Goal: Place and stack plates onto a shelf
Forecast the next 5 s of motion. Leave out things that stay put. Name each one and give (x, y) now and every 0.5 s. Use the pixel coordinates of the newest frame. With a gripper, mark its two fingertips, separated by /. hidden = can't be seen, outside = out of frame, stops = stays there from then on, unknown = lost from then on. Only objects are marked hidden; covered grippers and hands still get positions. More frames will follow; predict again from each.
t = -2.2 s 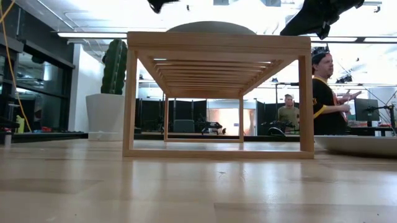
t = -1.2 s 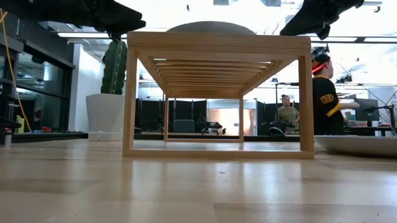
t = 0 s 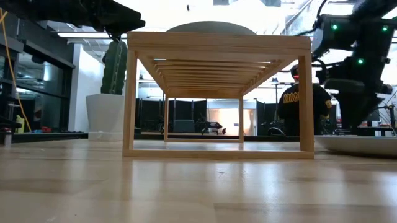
white plate: (375, 145) (375, 145) (350, 144) (326, 142) (327, 131) (328, 120) (326, 115) (307, 135) (303, 140) stops
robot's right gripper: (345, 128)/(354, 126) (354, 140)/(364, 138) (354, 140)/(364, 139) (358, 139)/(358, 139) (349, 126)/(349, 126) (341, 89)/(341, 89) (336, 77)/(336, 77) (337, 66)/(337, 66) (331, 93)/(331, 93) (334, 120)/(346, 123) (327, 132)/(340, 136)

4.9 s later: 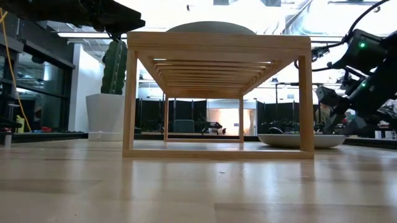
white plate: (301, 141) (302, 141) (303, 139) (301, 114) (282, 51) (244, 22) (221, 26) (215, 29) (211, 30) stops
robot's right gripper: (325, 129)/(338, 134) (330, 138)/(344, 142) (335, 138)/(336, 138) (326, 113)/(326, 113) (319, 46)/(319, 46) (260, 34)/(260, 34) (241, 35)/(241, 35) (239, 37)/(239, 37) (233, 30)/(239, 36) (266, 16)/(270, 22) (305, 29)/(310, 32)

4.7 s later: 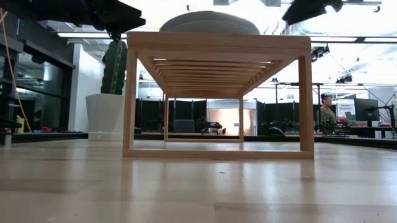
robot's left gripper: (145, 22)/(142, 15) (145, 21)/(142, 14) (145, 21)/(142, 15) (145, 22)/(142, 15) (142, 13)/(137, 1) outside (2, 88)/outside outside outside outside outside
robot's right gripper: (283, 20)/(288, 23) (299, 30)/(305, 32) (262, 13)/(263, 19) (276, 17)/(274, 24) (277, 12)/(276, 20) (278, 16)/(276, 25) (278, 19)/(276, 27) (279, 28)/(278, 36) (279, 29)/(278, 36) (280, 31)/(279, 39) (280, 36)/(279, 43)

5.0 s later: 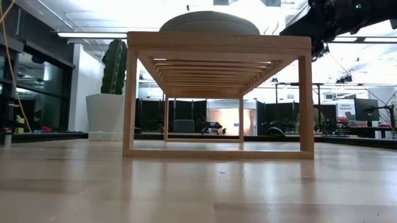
beige plate: hidden (201, 12) (204, 20) (208, 23) stops
robot's left gripper: outside (188, 27)/(188, 27) (194, 40)/(194, 39) (194, 36)/(196, 32) outside (148, 2)/outside (148, 5)/outside (148, 7)/outside stops
robot's right gripper: (280, 36)/(279, 43) (281, 46)/(281, 52) (282, 49)/(282, 55) (282, 50)/(282, 55) (281, 42)/(280, 49) (359, 80)/(358, 92) outside outside outside outside outside

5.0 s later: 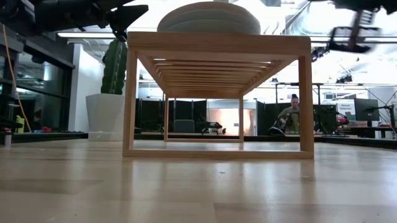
robot's left gripper: (148, 8)/outside (147, 6)/outside (141, 0)/outside (142, 3)/outside (142, 3)/outside (142, 5)/outside (145, 19)/(141, 9) (145, 23)/(143, 15) (143, 29)/(139, 19) (129, 19)/(122, 8) (105, 21)/(93, 8)
robot's right gripper: outside outside (237, 48)/(237, 48) (229, 59)/(229, 59) (228, 56)/(231, 59) (229, 56)/(235, 61) (260, 34)/(264, 39) (278, 36)/(281, 43) (277, 29)/(281, 37) (277, 31)/(280, 39) (283, 40)/(286, 48)

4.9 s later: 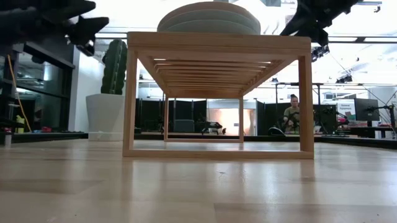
robot's left gripper: (109, 20)/(97, 7) (100, 19)/(88, 8) (100, 24)/(88, 13) (98, 39)/(85, 31) (93, 36)/(92, 35) (94, 49)/(94, 49) (95, 47)/(95, 47) (95, 47)/(95, 47) (94, 48)/(94, 48) (94, 48)/(94, 48) (90, 48)/(90, 48)
robot's right gripper: (281, 37)/(285, 45) (285, 42)/(288, 49) (285, 42)/(288, 49) (286, 44)/(289, 51) (287, 44)/(290, 51) (291, 49)/(294, 55) (297, 69)/(297, 69) (289, 66)/(289, 66) (302, 76)/(302, 76) (307, 80)/(307, 80) (307, 81)/(307, 81)

